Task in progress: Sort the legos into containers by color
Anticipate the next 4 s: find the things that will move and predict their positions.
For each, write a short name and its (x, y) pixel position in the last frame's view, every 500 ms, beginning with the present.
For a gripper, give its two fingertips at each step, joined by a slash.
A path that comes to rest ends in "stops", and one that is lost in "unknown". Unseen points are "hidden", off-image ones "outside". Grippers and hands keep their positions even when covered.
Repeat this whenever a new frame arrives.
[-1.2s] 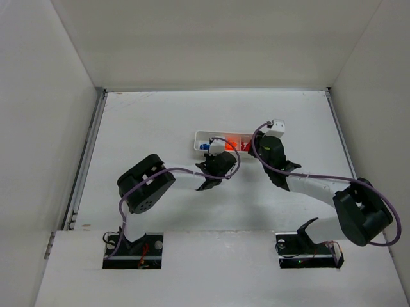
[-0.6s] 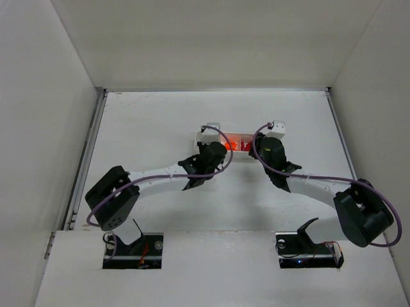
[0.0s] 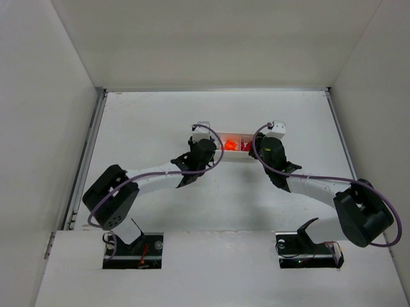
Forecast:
robot's left gripper: (202, 148)/(208, 148) (200, 165)/(205, 165) (205, 160)/(211, 161) (207, 157)/(210, 157) (211, 161)/(214, 161) (201, 143)/(209, 142) (178, 148)/(201, 142) (145, 170)/(166, 158) (146, 178)/(167, 167)
robot's right gripper: (251, 142)/(259, 143) (251, 142)/(259, 143) (251, 142)/(259, 143) (251, 142)/(259, 143) (251, 142)/(259, 143) (257, 141)/(265, 142) (279, 139)/(290, 145) (291, 148)/(301, 156) (290, 148)/(299, 156)

